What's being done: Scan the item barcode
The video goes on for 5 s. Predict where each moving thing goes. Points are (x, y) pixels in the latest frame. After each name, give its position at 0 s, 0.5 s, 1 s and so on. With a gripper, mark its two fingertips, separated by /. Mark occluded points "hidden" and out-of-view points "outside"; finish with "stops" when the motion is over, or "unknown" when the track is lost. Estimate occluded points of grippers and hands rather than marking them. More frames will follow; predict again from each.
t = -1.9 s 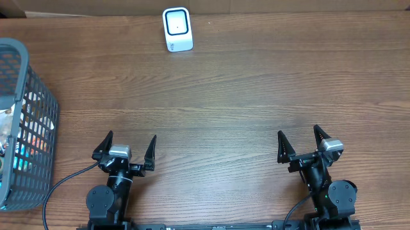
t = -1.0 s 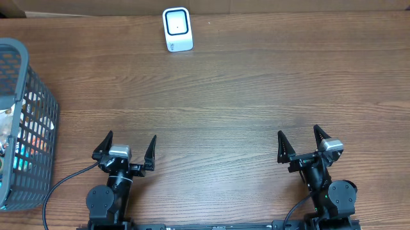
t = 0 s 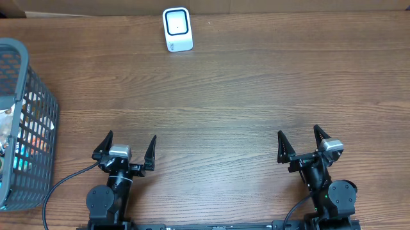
robot's left gripper: (114, 132)/(148, 136) (114, 132)/(148, 136) (114, 132)/(148, 136) (114, 132)/(148, 136) (114, 132)/(148, 136) (113, 133)/(147, 136) (102, 112)/(141, 116) (108, 88)/(145, 88) (124, 89)/(149, 85) (38, 79)/(75, 60) outside

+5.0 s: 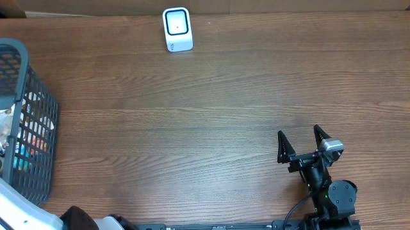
robot's left gripper: outside outside outside outside outside outside outside outside/(1, 154) outside outside outside

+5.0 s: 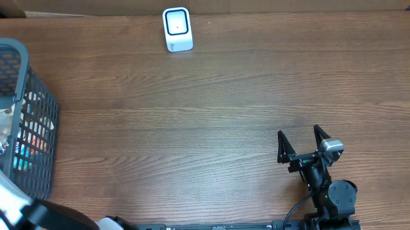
green-lidded jar: hidden hidden (131, 112) (142, 112) (161, 113) (181, 114) (187, 113) (189, 112) (186, 112) stops
robot's left gripper: outside outside (96, 105)/(109, 96) (130, 123)/(139, 111) (150, 126)/(156, 115) (172, 117)/(179, 107) (178, 115)/(186, 105) (179, 114)/(187, 104) (176, 119)/(190, 100) (175, 117)/(191, 100) (175, 95)/(196, 87)

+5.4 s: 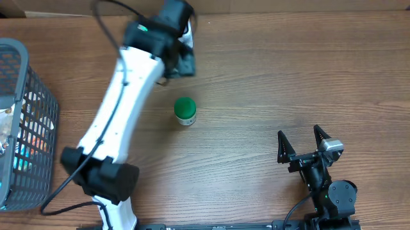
teal tissue pack: (22, 157) (22, 157) (22, 157) (22, 157) (22, 157) (22, 157) (22, 157) (23, 158) hidden hidden (33, 62)
robot's left gripper: (158, 70)/(182, 66) (5, 77)/(26, 57) outside outside/(9, 153) outside/(8, 147) outside/(15, 146) outside/(6, 140) (4, 174)/(20, 151) (15, 163)/(20, 157) outside (11, 60)/(12, 59)

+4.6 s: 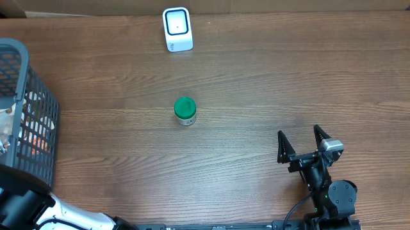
teal tissue pack: hidden (33, 62) (139, 74) (209, 103) (232, 120) (250, 121) (254, 121) stops
robot's left gripper: outside (37, 56)/(38, 55) (148, 69)/(149, 69) (212, 92)/(214, 92) (218, 100)/(234, 100) (188, 78)/(201, 77) (42, 67)/(64, 53) outside outside/(4, 127) (18, 155)/(29, 134) (33, 148)/(48, 131)

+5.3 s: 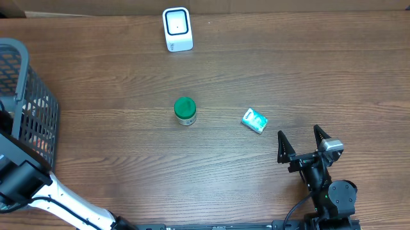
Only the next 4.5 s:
brown and white snack pouch: (20, 120) (20, 119) (15, 111) hidden (38, 24) (101, 38) (158, 69) (160, 94) (149, 108) (141, 106)
small orange pack: (37, 142) hidden hidden (4, 86) (33, 59) (107, 65) (152, 87) (156, 105) (153, 120) (162, 134)
robot's left gripper: (31, 154)/(45, 138) (42, 153)/(44, 151) (25, 137)/(26, 136) outside (10, 58)/(10, 57) (105, 57)/(106, 57) (165, 82)/(165, 82) (148, 106)/(148, 106) (146, 115)/(146, 115) (144, 116)/(168, 114)

